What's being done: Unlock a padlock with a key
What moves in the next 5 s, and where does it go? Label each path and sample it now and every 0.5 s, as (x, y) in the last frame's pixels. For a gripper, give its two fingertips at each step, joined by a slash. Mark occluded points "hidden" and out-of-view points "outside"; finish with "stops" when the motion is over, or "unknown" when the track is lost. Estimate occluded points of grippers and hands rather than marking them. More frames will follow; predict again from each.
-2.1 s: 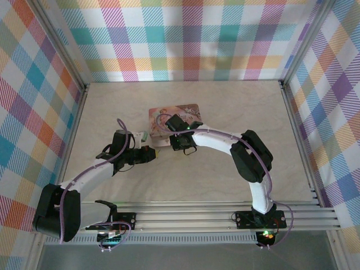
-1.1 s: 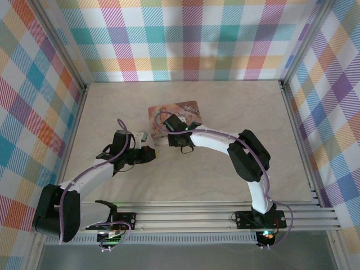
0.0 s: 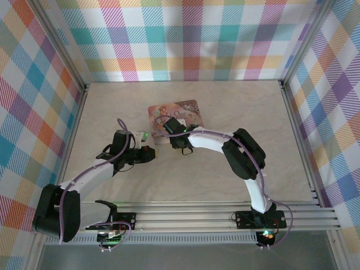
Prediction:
pink illustrated tin box: (175, 121) (174, 120) (175, 121) (181, 121) (187, 122) stops
robot's left gripper: (157, 153)/(157, 153) (157, 152)/(157, 152) (159, 149)/(159, 149) (173, 149)/(173, 149) (178, 142)/(178, 142) (183, 140)/(183, 140) stops
robot's right gripper: (177, 139)/(183, 138) (176, 135)/(180, 135) (178, 137)/(182, 136) (185, 132)/(189, 133) stops

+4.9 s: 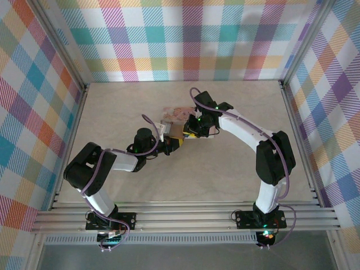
small blue padlock with key: (186, 136) (187, 135) (188, 135) (188, 135) (188, 135) (189, 137) (190, 139) (189, 143) (189, 148) (192, 150) (192, 150)
robot's left gripper: (183, 140)/(183, 140) (184, 139)/(184, 139) (184, 138)/(184, 138) (185, 139)/(185, 139) (186, 138)/(186, 138) (188, 136)/(188, 136) (188, 142)/(188, 142) (186, 145)/(186, 145) (187, 151)/(187, 151) stops
robot's right gripper: (186, 131)/(190, 132) (187, 130)/(190, 132) (187, 131)/(190, 132) (188, 130)/(190, 132) (188, 130)/(190, 132) (188, 130)/(191, 131) (188, 135)/(191, 136) (186, 138)/(188, 140) (181, 143)/(188, 147) (186, 142)/(195, 147) (189, 143)/(197, 149)

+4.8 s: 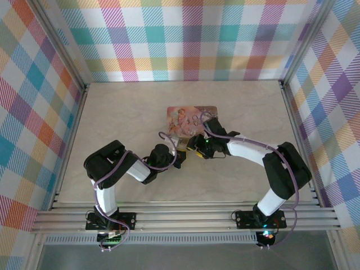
small blue padlock with key: (194, 152) (189, 148) (188, 147) (188, 148) (187, 148) (188, 148) (188, 147) (188, 148) (188, 148) (189, 148) (192, 149)
robot's right gripper: (189, 146)/(197, 151) (186, 139)/(194, 144) (187, 140)/(194, 144) (186, 140)/(193, 144) (186, 141)/(191, 143) (185, 140)/(193, 145) (189, 144)/(197, 150) (190, 145)/(197, 150) (188, 142)/(193, 146) (191, 144)/(192, 144) (195, 144)/(195, 144)

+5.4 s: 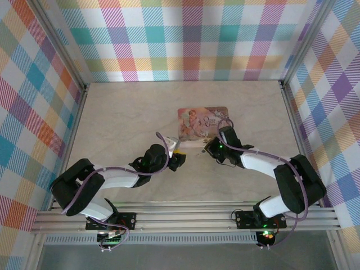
small blue padlock with key: (203, 151) (208, 152) (211, 149) (212, 144) (212, 142) (210, 151) (184, 172) (179, 174) (178, 173) stops
robot's left gripper: (181, 150)/(186, 154) (181, 150)/(186, 154) (179, 151)/(185, 154) (177, 151)/(183, 155) (175, 151)/(181, 155) (155, 144)/(171, 148) (133, 151)/(153, 150) (126, 155)/(146, 153) (114, 138)/(136, 136) (110, 133)/(131, 132) (109, 133)/(130, 132)
robot's right gripper: (207, 147)/(208, 147) (213, 148)/(213, 148) (216, 146)/(216, 146) (217, 142)/(217, 142) (220, 136)/(220, 136) (219, 141)/(219, 141) (183, 168)/(183, 168) (175, 164)/(187, 166) (211, 138)/(232, 140) (241, 136)/(262, 139) (247, 134)/(267, 137)

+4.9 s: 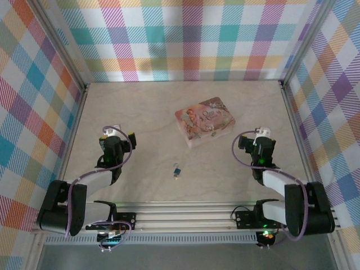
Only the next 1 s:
robot's right gripper: (247, 135)/(267, 138) (243, 132)/(263, 135) (244, 126)/(263, 128)

